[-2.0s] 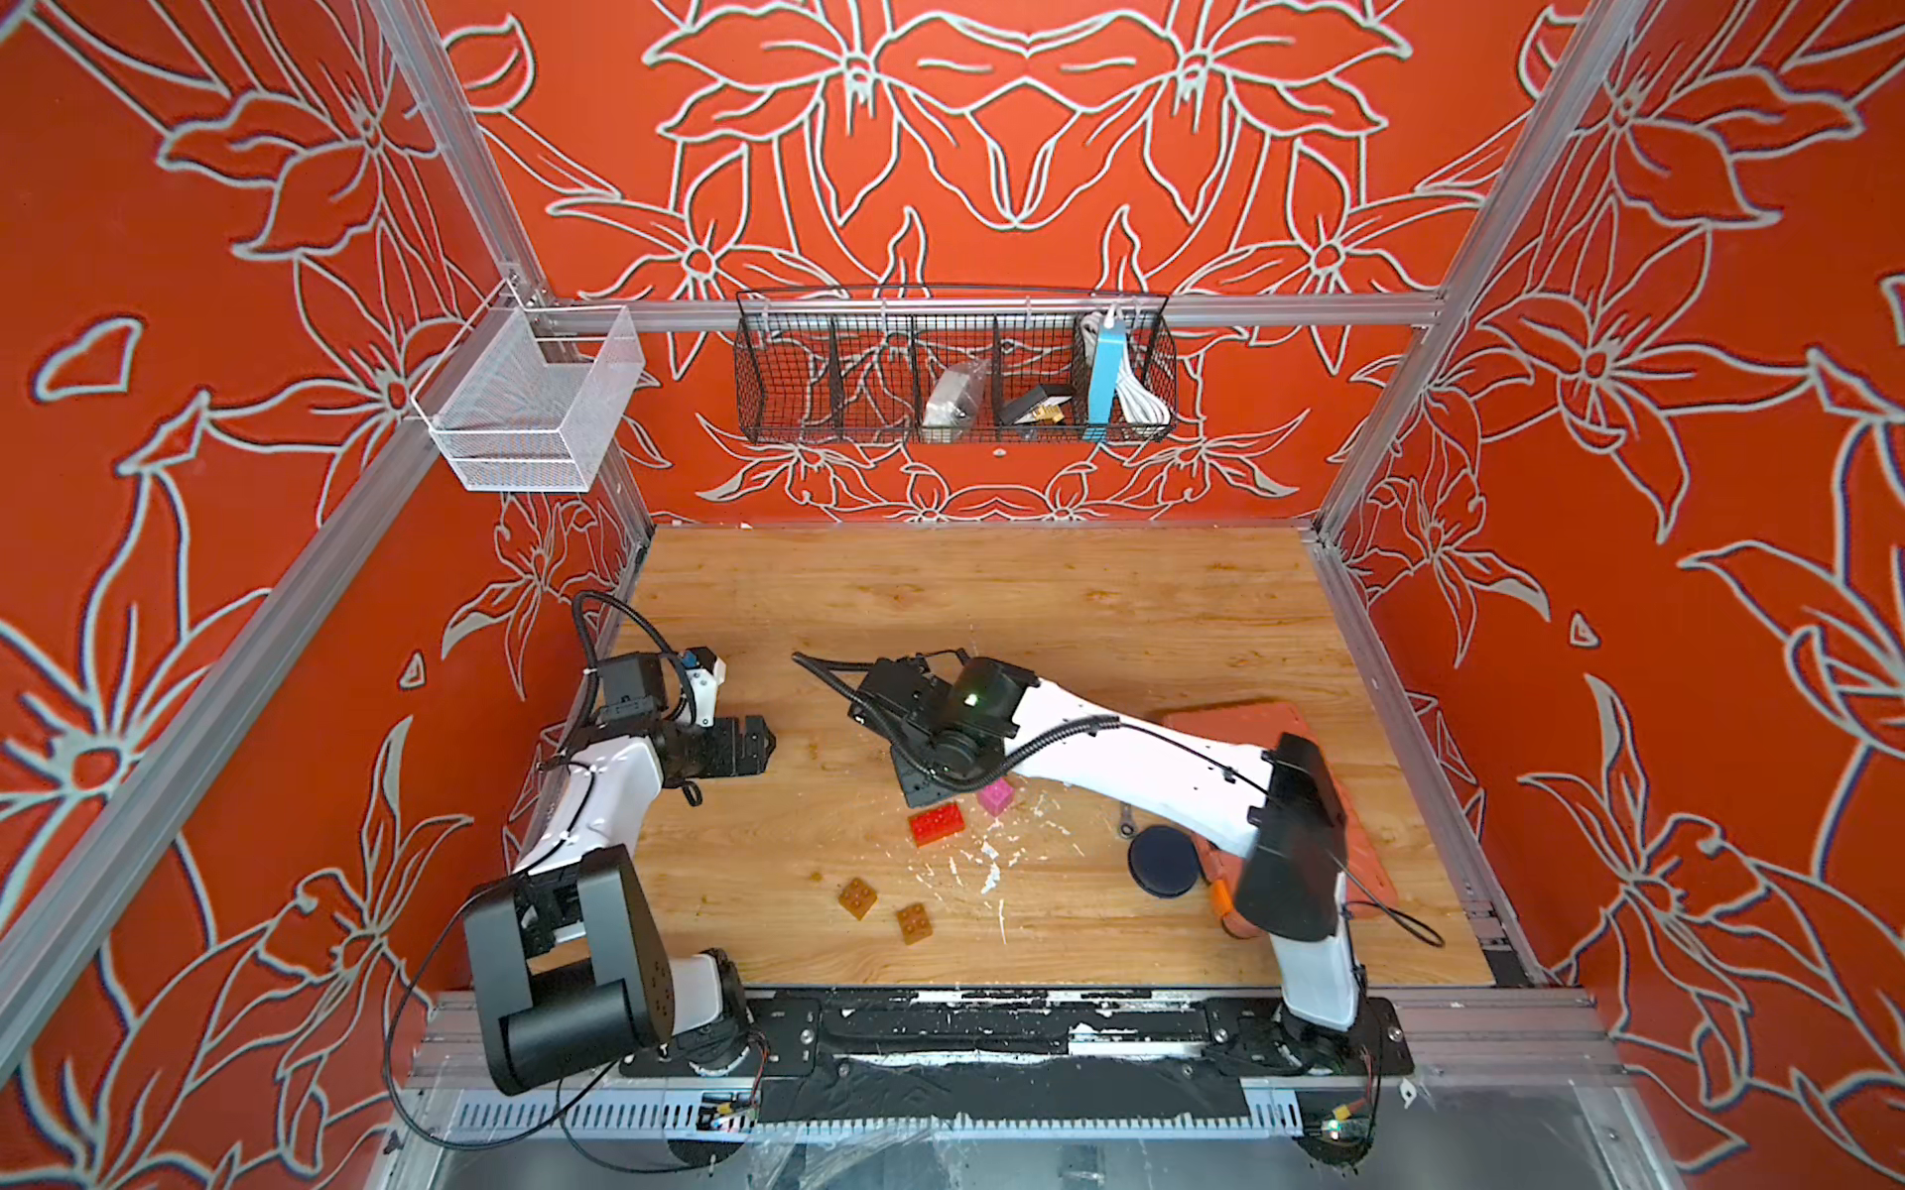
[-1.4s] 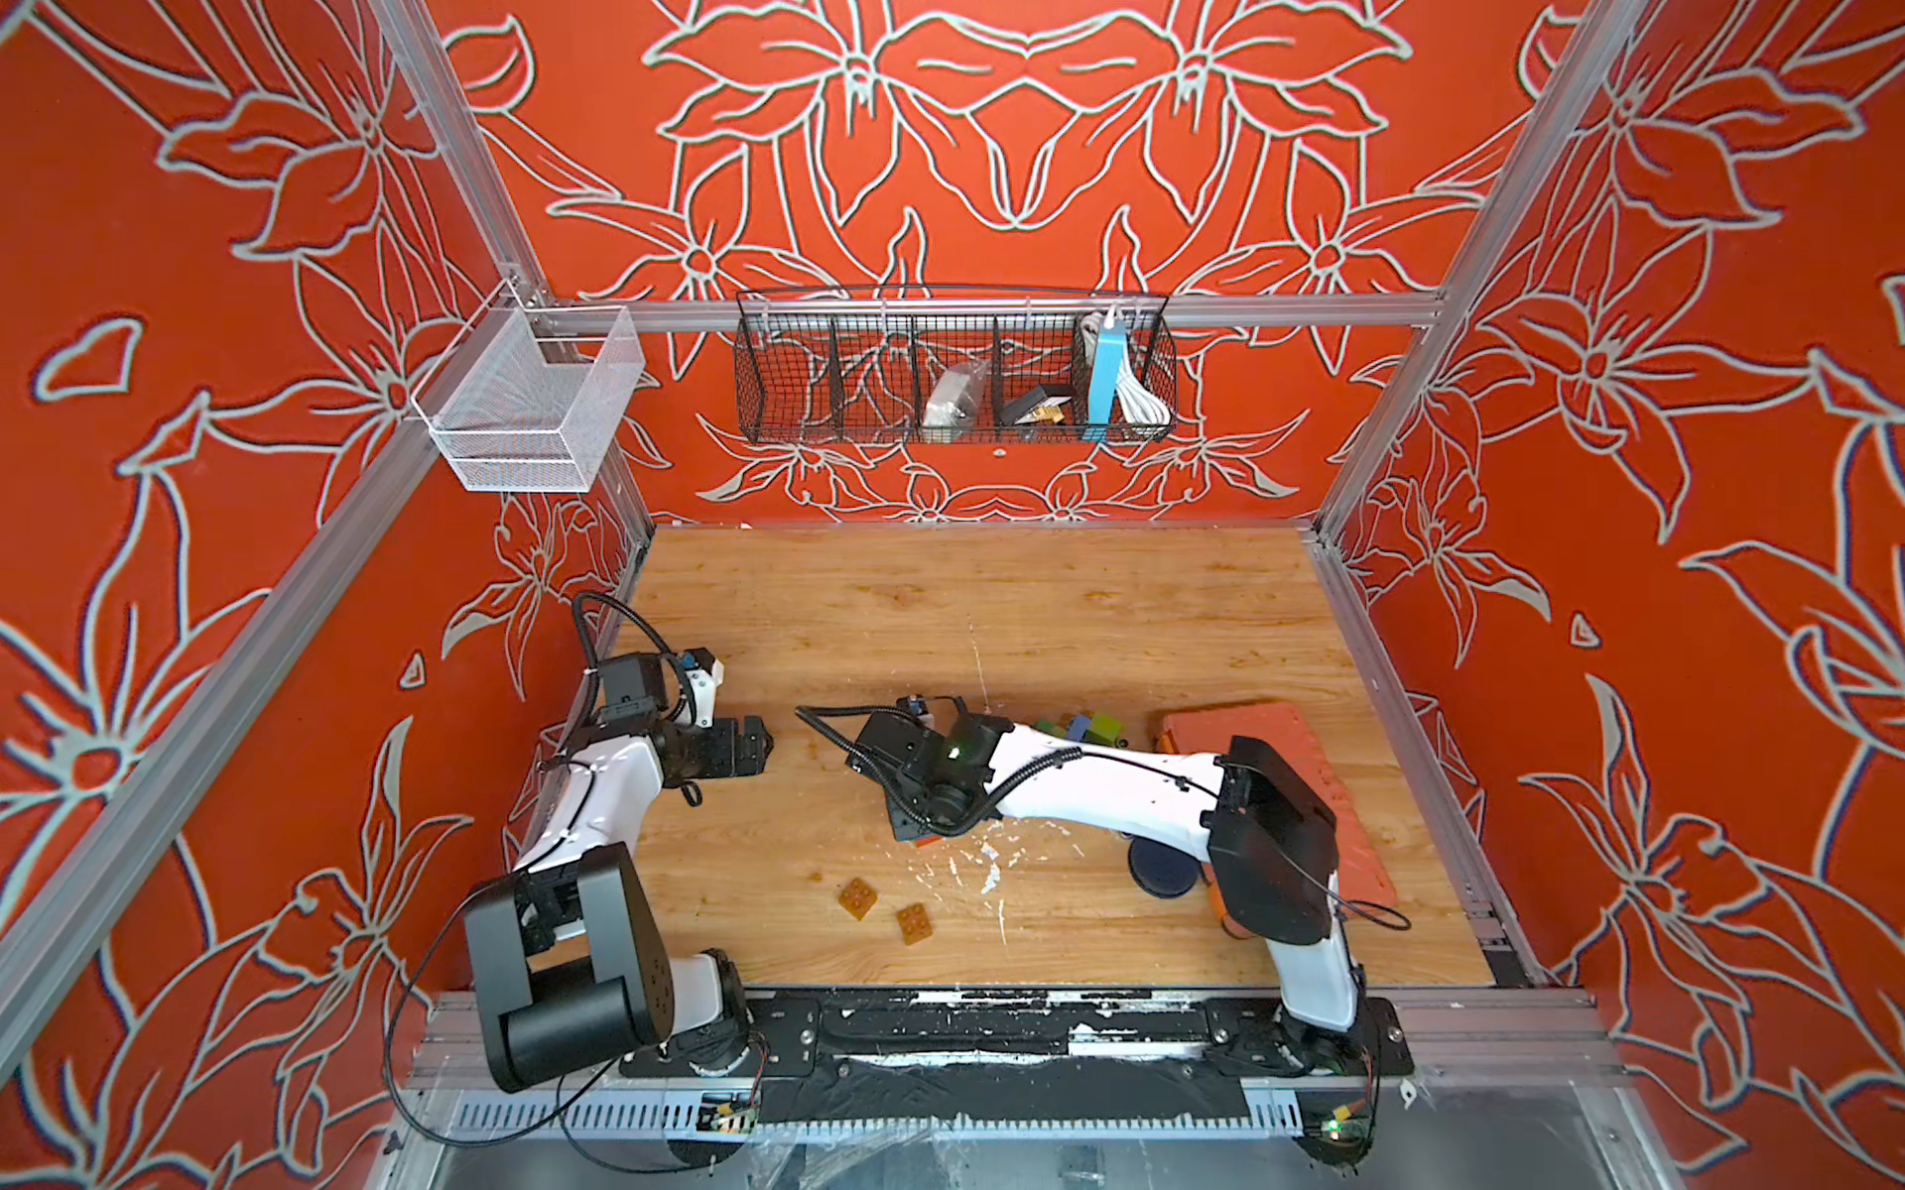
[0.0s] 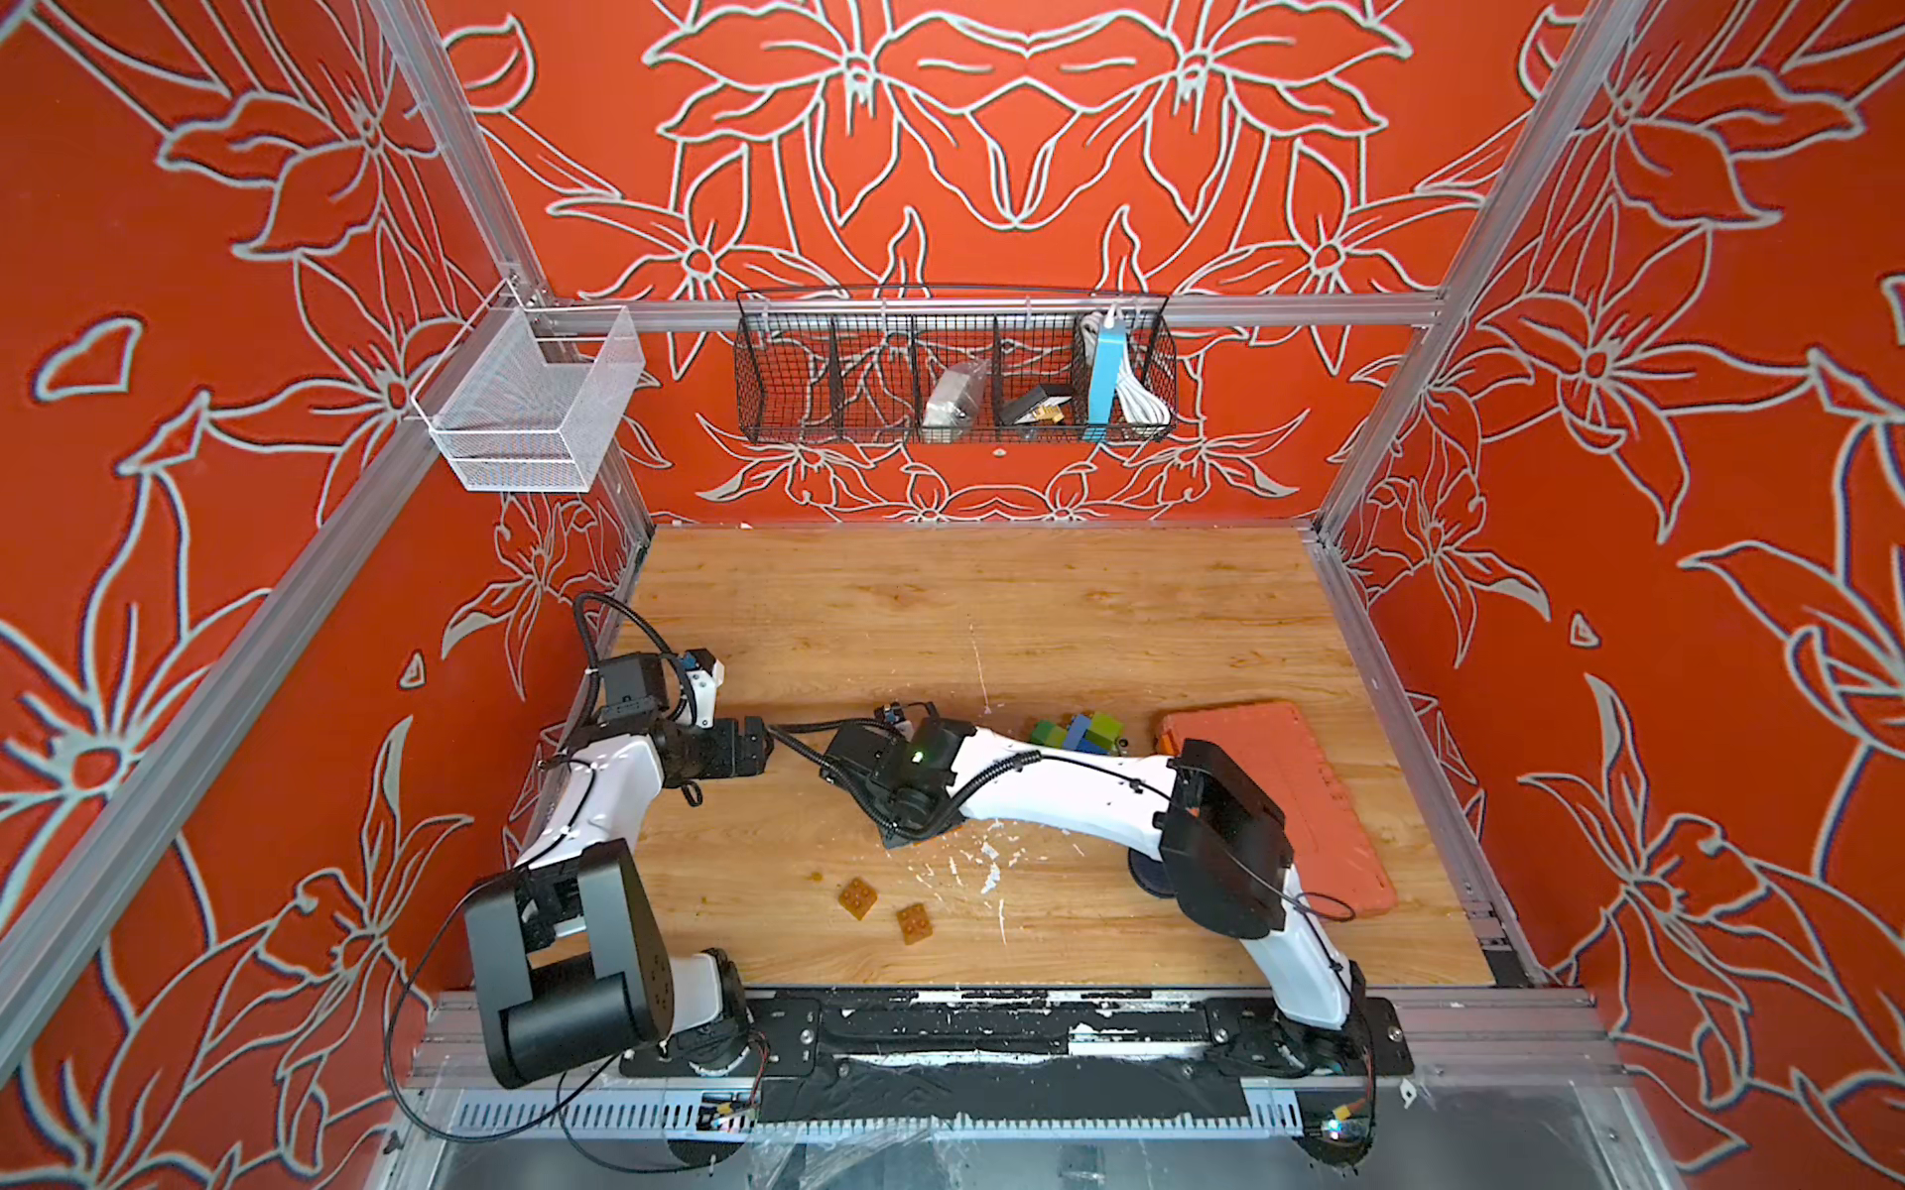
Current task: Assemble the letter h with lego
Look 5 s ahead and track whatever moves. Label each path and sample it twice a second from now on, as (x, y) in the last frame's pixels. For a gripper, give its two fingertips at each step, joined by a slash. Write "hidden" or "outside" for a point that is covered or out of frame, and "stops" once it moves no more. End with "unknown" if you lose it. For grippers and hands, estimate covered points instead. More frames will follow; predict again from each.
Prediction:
right gripper: (899, 842)/(944, 824) (930, 763)/(970, 748) (938, 756)/(979, 738) (932, 818)/(972, 806) (926, 881)/(965, 875) (920, 943)/(958, 943) (912, 940)/(954, 940) (901, 920)/(941, 930) (871, 910)/(905, 927) (841, 910)/(871, 931) (835, 912)/(864, 932)

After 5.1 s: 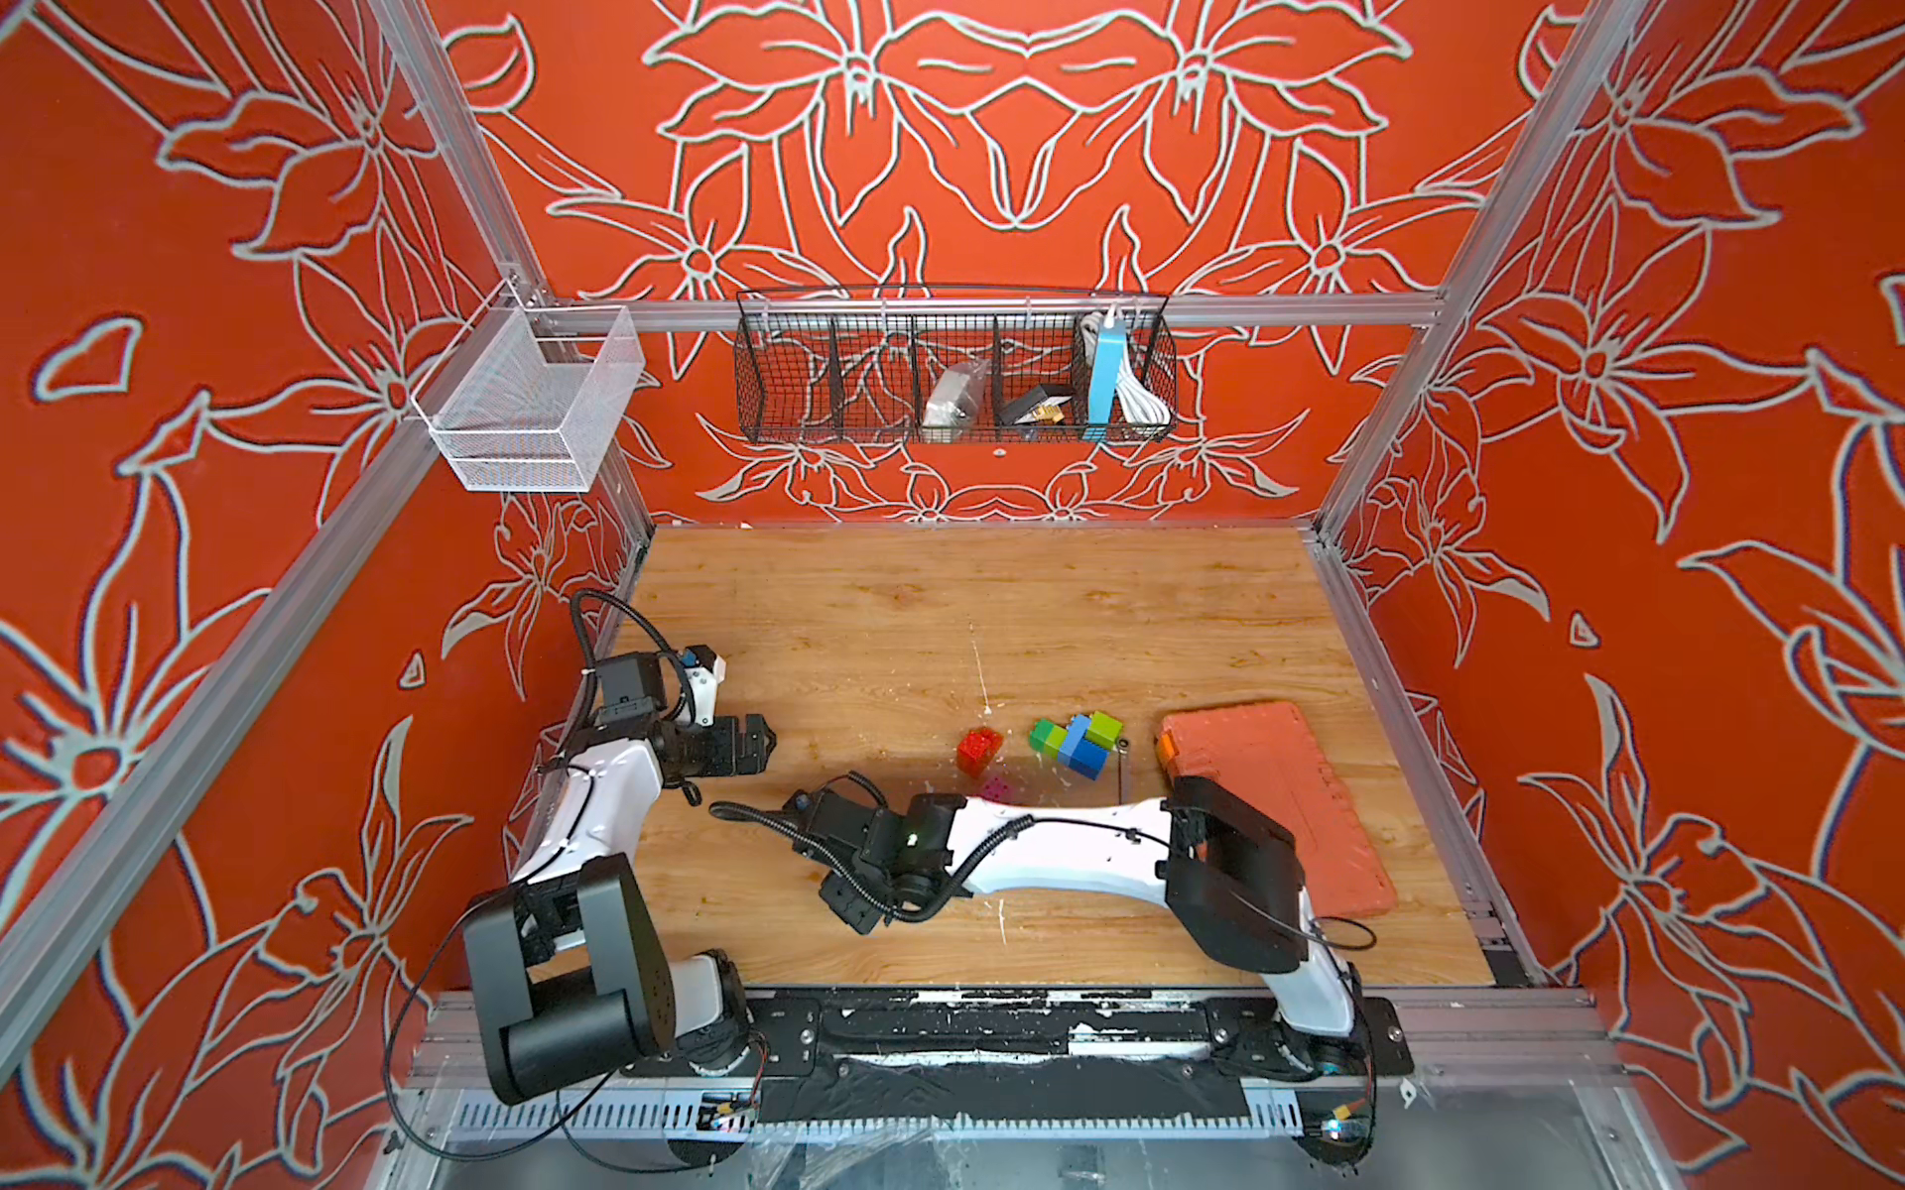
right gripper: (833, 910)/(863, 931) (833, 910)/(863, 931) (840, 919)/(872, 940) (857, 907)/(890, 928) (947, 863)/(976, 881) (953, 816)/(981, 836) (957, 774)/(984, 793) (955, 754)/(982, 771) (967, 740)/(994, 760) (983, 754)/(1009, 773) (982, 779)/(1009, 797)

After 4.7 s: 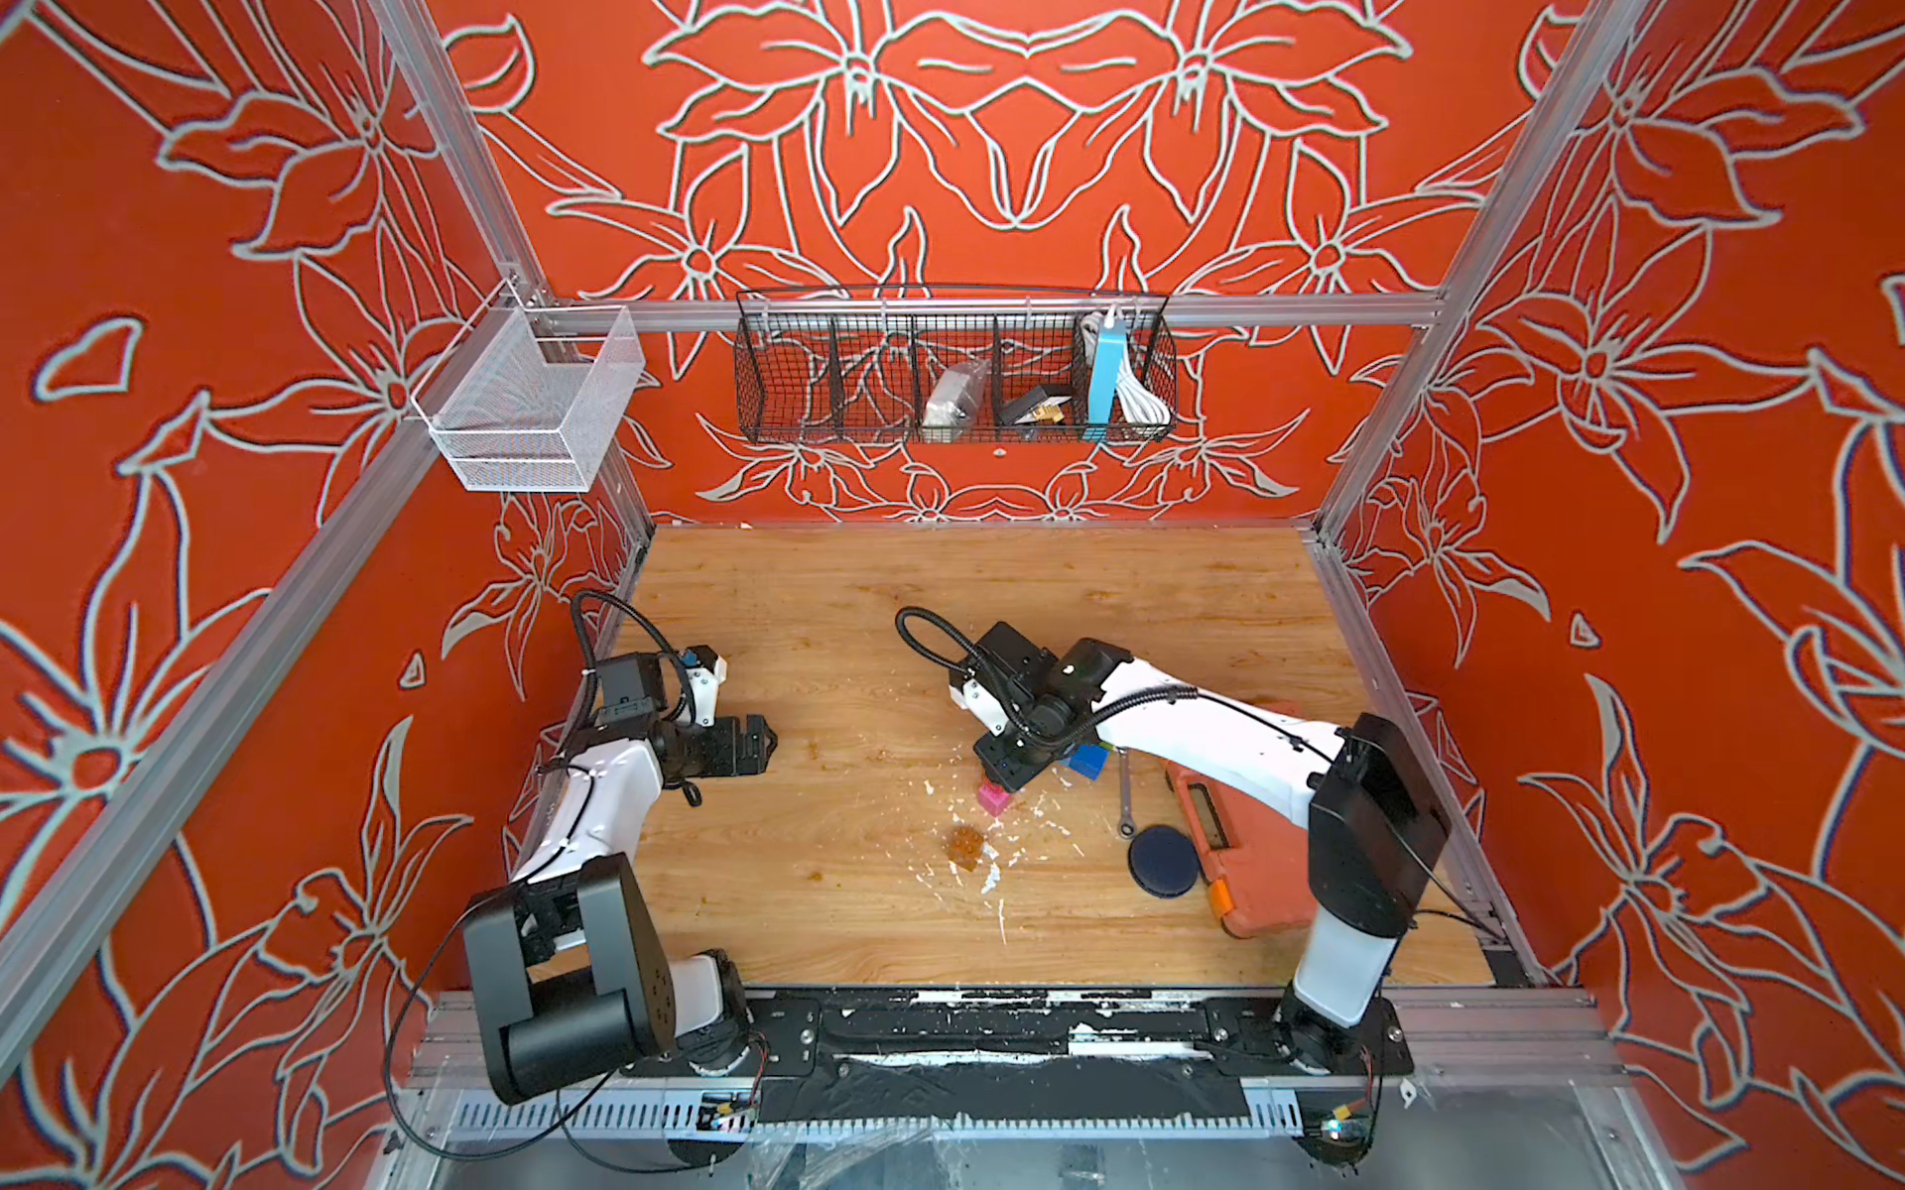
pink lego brick: (994, 791) (991, 797) (991, 797) (991, 797) (987, 797) (983, 795) (961, 810) (917, 864) (938, 890) (938, 890) hidden
right gripper: (985, 773)/(1012, 791) (982, 779)/(1009, 797) (981, 780)/(1008, 798) (980, 782)/(1006, 800) (975, 789)/(1002, 807) (969, 787)/(997, 806) (947, 800)/(978, 821) (910, 858)/(945, 879) (920, 884)/(956, 904) stops

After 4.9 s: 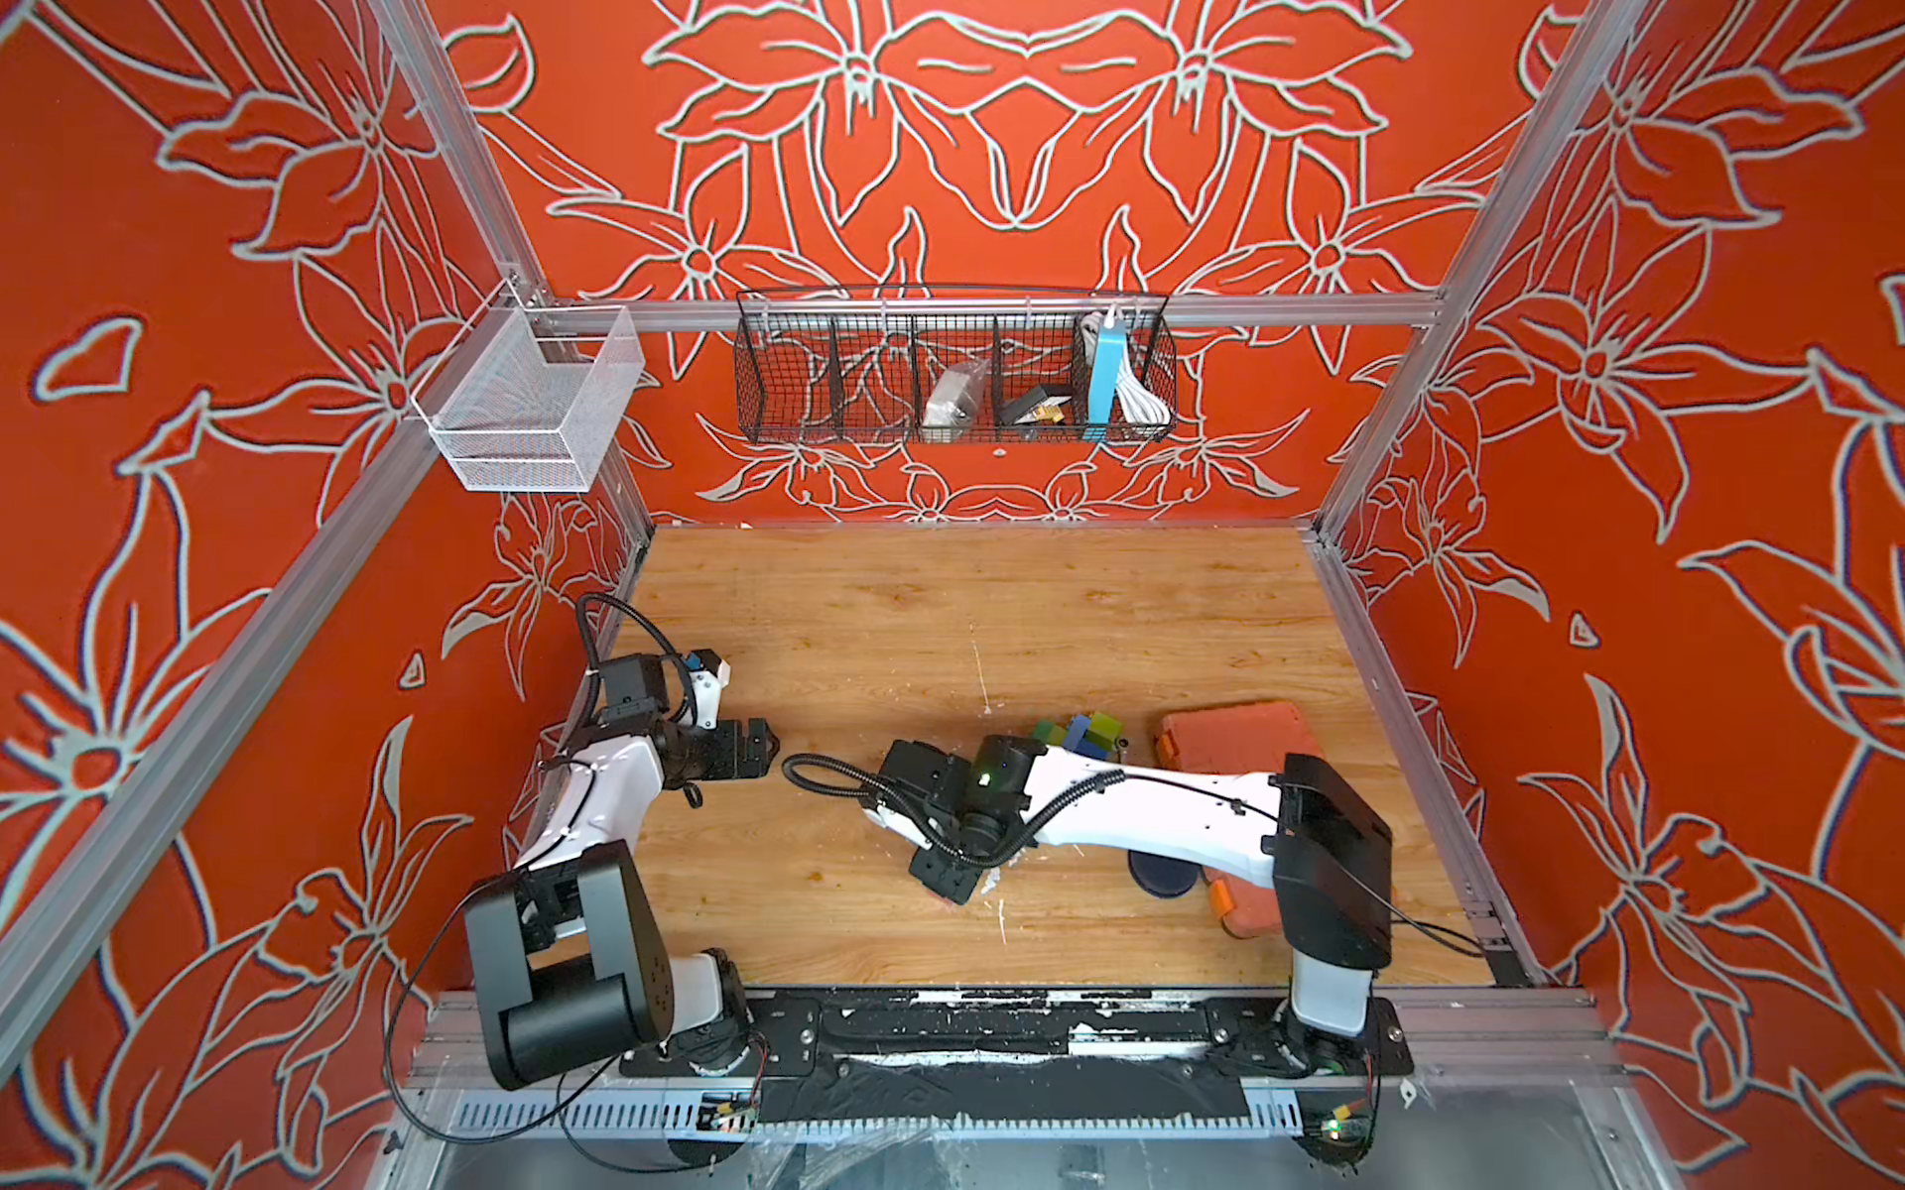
left gripper: (780, 735)/(771, 759) (780, 735)/(771, 759) (780, 735)/(772, 759) (791, 745)/(782, 767) (834, 793)/(824, 811) (877, 842)/(866, 855) (913, 885)/(901, 894) (929, 887)/(917, 895) (936, 887)/(922, 895) (938, 887)/(923, 895) (959, 882)/(944, 895)
right gripper: (923, 881)/(958, 901) (923, 881)/(958, 901) (923, 884)/(958, 905) (925, 883)/(960, 903) (933, 866)/(966, 882) (942, 849)/(972, 862) (949, 836)/(976, 845) (949, 836)/(976, 845) (947, 838)/(974, 847) (944, 841)/(971, 850) (979, 832)/(1004, 851)

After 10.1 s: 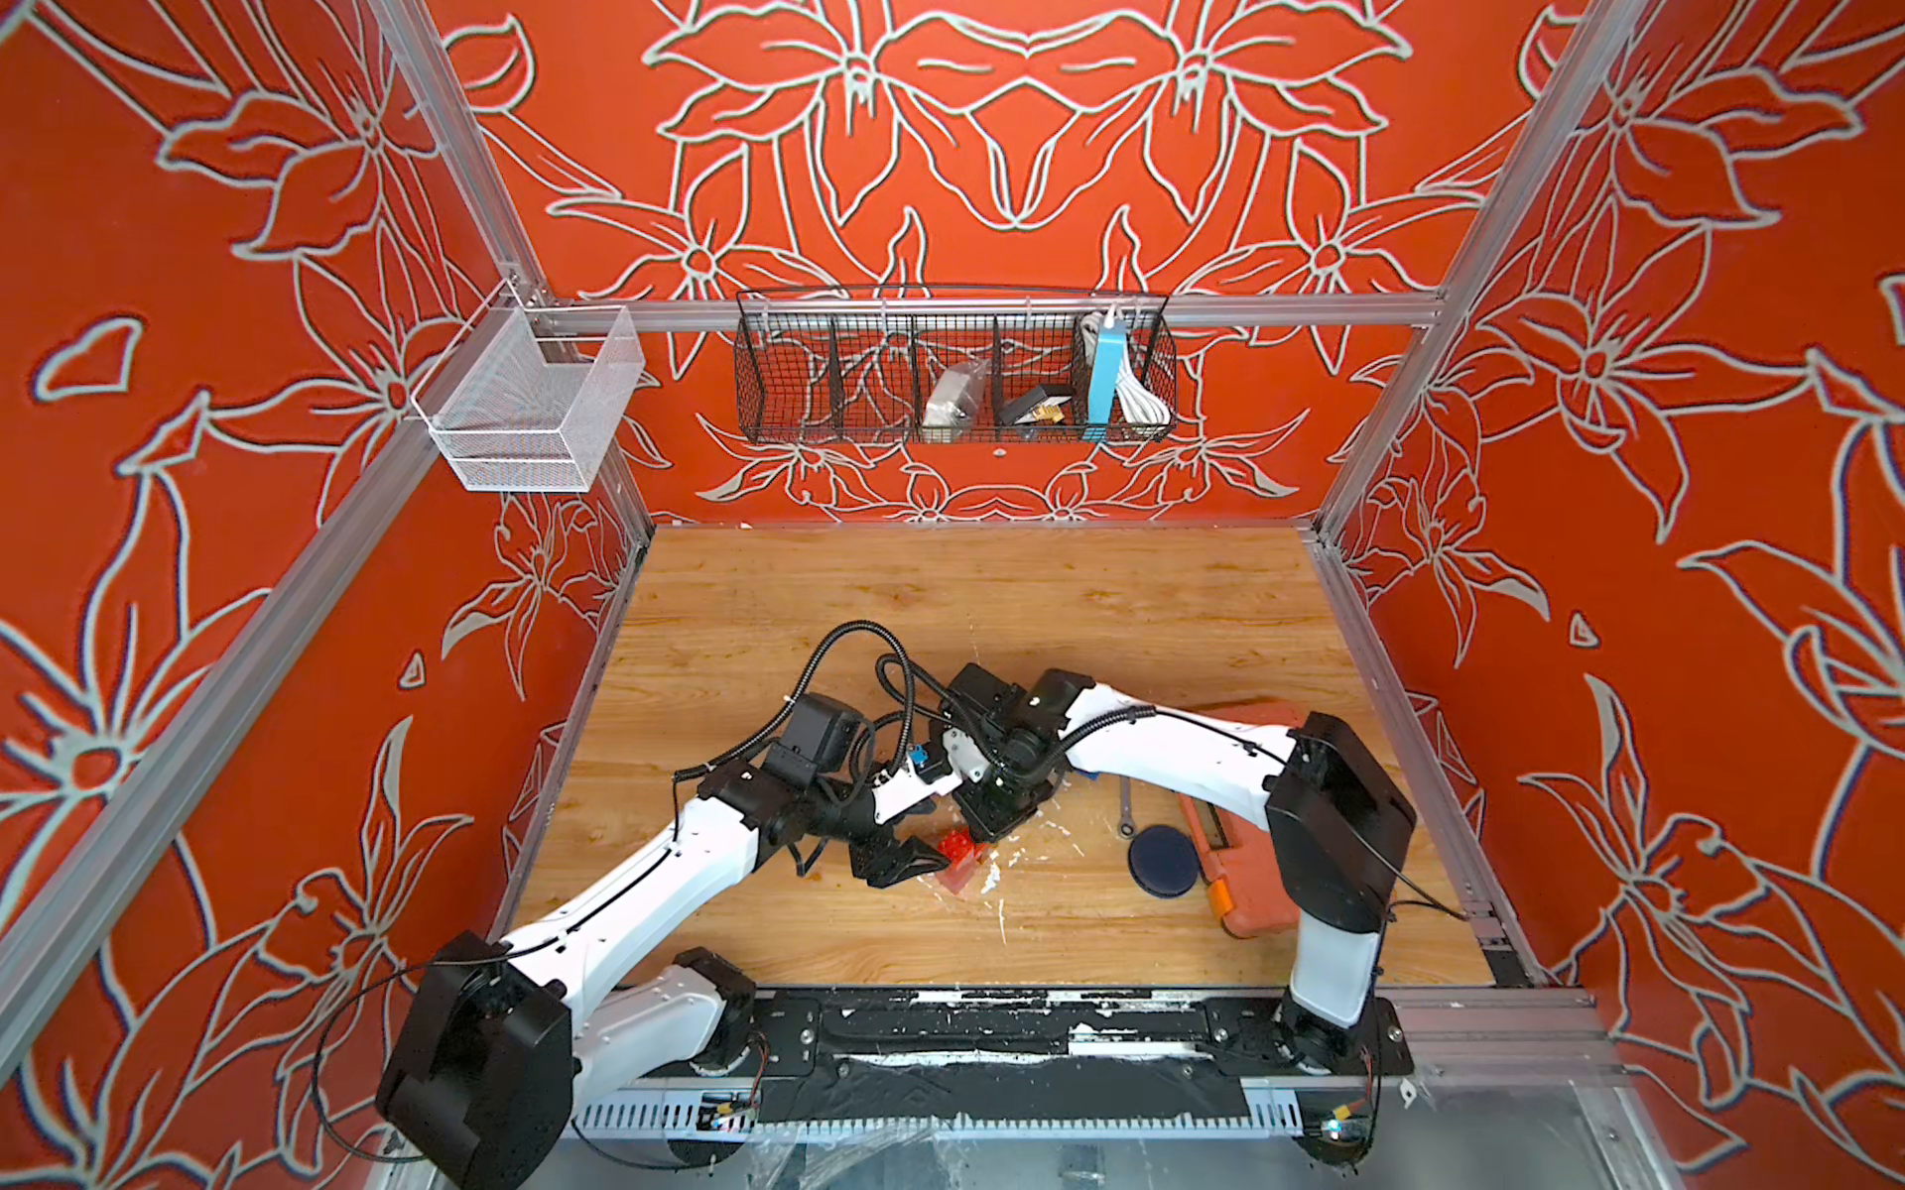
red lego brick: (952, 842) (954, 839) (955, 836) (956, 832) (960, 829) (961, 827) (961, 825) (954, 815) (941, 800) stops
pink lego brick: (952, 869) (954, 866) (955, 862) (956, 859) (960, 853) (958, 851) (950, 851) (947, 846) (947, 839) stops
left gripper: (949, 857)/(938, 872) (948, 857)/(936, 872) (947, 857)/(933, 872) (948, 858)/(933, 872) (955, 861)/(938, 876) (966, 861)/(946, 876) (967, 844)/(949, 862) (963, 820)/(946, 839) (961, 797)/(941, 815) (957, 783)/(937, 801) (935, 729)/(920, 744)
right gripper: (961, 824)/(985, 842) (962, 821)/(986, 840) (963, 818)/(987, 838) (969, 811)/(992, 832) (991, 793)/(1011, 814) (1031, 768)/(1048, 788) (1069, 750)/(1086, 775) (1082, 746)/(1099, 772) (1083, 744)/(1101, 771) (1094, 739)/(1112, 771) (1149, 714)/(1167, 771)

